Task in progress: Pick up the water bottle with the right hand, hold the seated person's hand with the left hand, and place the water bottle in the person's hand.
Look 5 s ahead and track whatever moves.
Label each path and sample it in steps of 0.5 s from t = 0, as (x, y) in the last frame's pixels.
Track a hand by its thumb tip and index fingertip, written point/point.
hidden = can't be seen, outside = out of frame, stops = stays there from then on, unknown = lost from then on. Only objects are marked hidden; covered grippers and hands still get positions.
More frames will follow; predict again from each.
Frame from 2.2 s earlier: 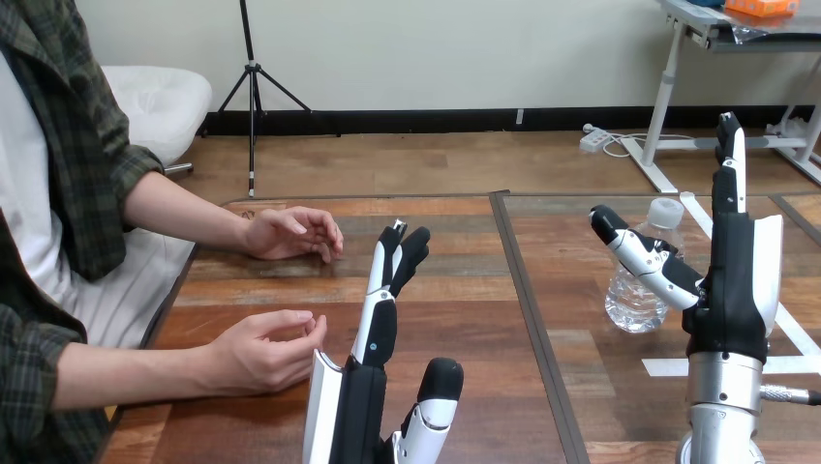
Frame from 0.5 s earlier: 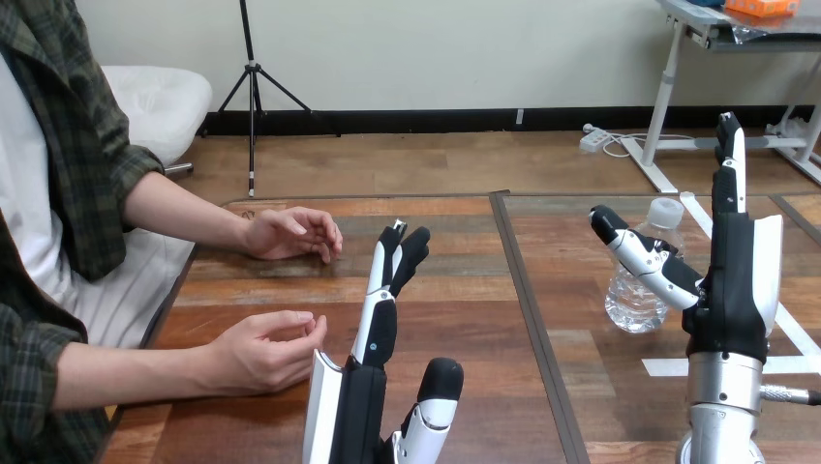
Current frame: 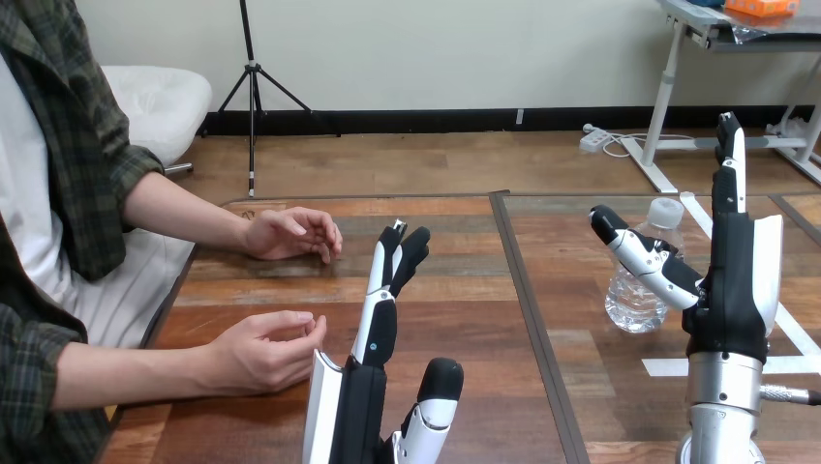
right robot hand: (597, 211)/(729, 118) (597, 210)/(727, 118) (590, 200)/(693, 132) (576, 197)/(680, 113) (574, 199)/(678, 112) (575, 201)/(679, 115) (575, 201)/(679, 115) (575, 201)/(679, 115) (575, 201)/(679, 115) (576, 198)/(680, 113) (583, 184)/(688, 98)

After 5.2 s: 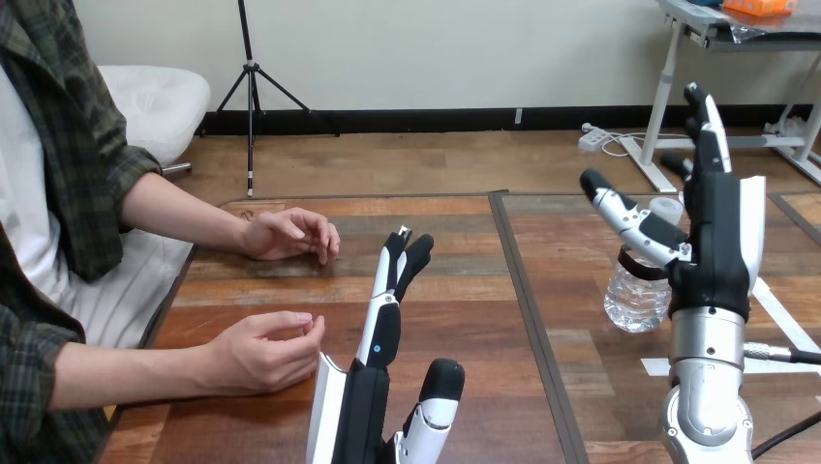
right robot hand: (588, 176)/(693, 88) (600, 176)/(709, 94) (613, 176)/(725, 99) (618, 186)/(731, 112) (618, 202)/(730, 130) (617, 219)/(729, 149) (609, 228)/(717, 159) (598, 232)/(694, 165) (597, 245)/(688, 179) (597, 258)/(681, 192) (592, 270)/(676, 206)

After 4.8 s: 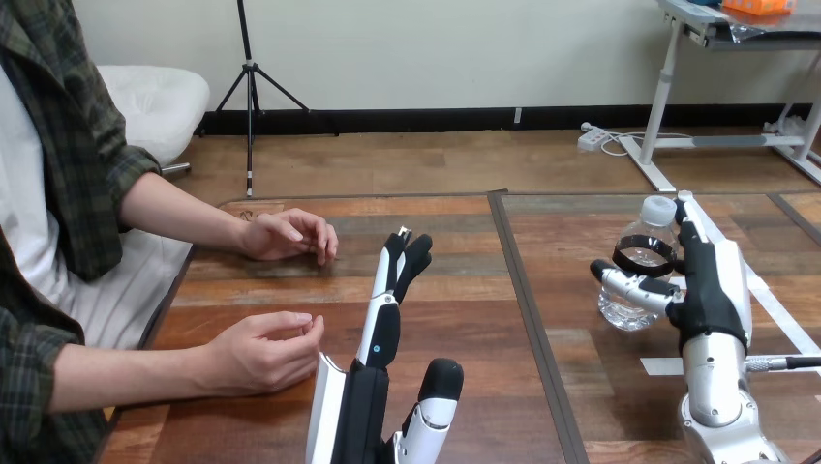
clear plastic water bottle: (640, 265) (635, 264) (632, 263) (632, 263) (631, 263) (631, 263) (631, 263) (626, 263) (620, 263) (614, 264) (608, 264)
right robot hand: (595, 265)/(680, 201) (588, 277)/(670, 213) (585, 279)/(665, 217) (589, 281)/(665, 220) (590, 279)/(666, 221) (590, 274)/(666, 221) (587, 264)/(663, 226) (581, 260)/(660, 229) (579, 255)/(653, 227) (581, 248)/(647, 225) (582, 241)/(640, 223)

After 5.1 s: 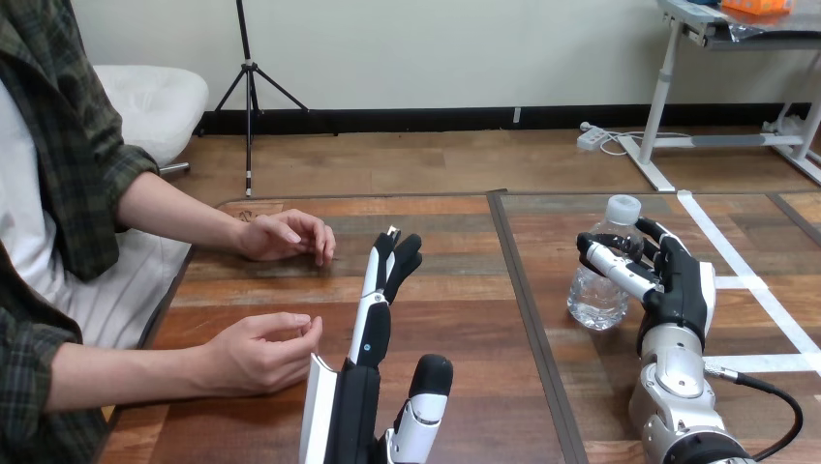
clear plastic water bottle: (607, 264) (607, 264) (600, 267) (597, 267) stops
right robot hand: (582, 240)/(639, 223) (586, 242)/(636, 228) (576, 249)/(629, 231) (554, 257)/(620, 233) (549, 264)/(615, 236) (544, 268)/(613, 240) (547, 267)/(612, 240) (555, 263)/(612, 243) (559, 260)/(612, 246) stops

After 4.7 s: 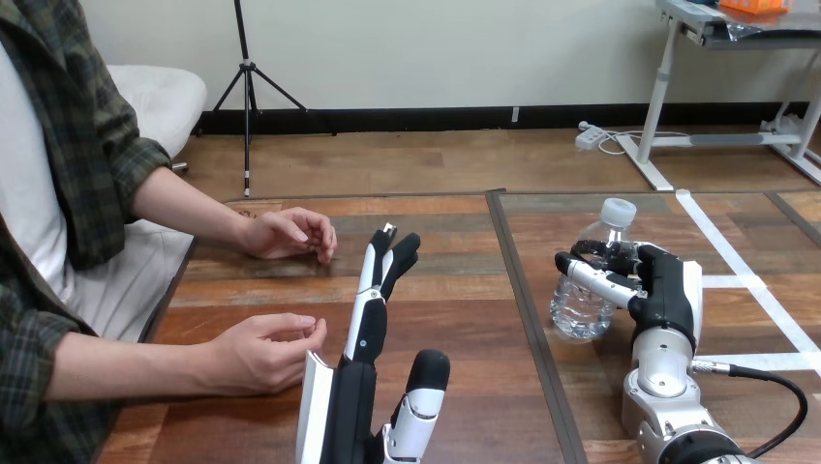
clear plastic water bottle: (593, 272) (594, 269) (595, 265) (599, 265) (604, 266) (609, 265) (603, 264) (582, 267) (566, 267) stops
left robot hand: (434, 354)/(381, 235) (436, 352)/(380, 233) (439, 350)/(380, 231) (441, 358)/(368, 231) (436, 363)/(358, 228) (402, 366)/(334, 226) (341, 376)/(290, 236) (287, 393)/(251, 255) (238, 418)/(216, 287) (216, 431)/(202, 308) (221, 436)/(216, 316)
right robot hand: (561, 259)/(613, 246) (562, 254)/(616, 241) (563, 249)/(620, 236) (568, 249)/(627, 235) (573, 250)/(636, 234) (578, 251)/(648, 231) (572, 252)/(647, 229) (551, 258)/(628, 227) (534, 261)/(616, 223) (530, 260)/(615, 220) (528, 259)/(614, 217)

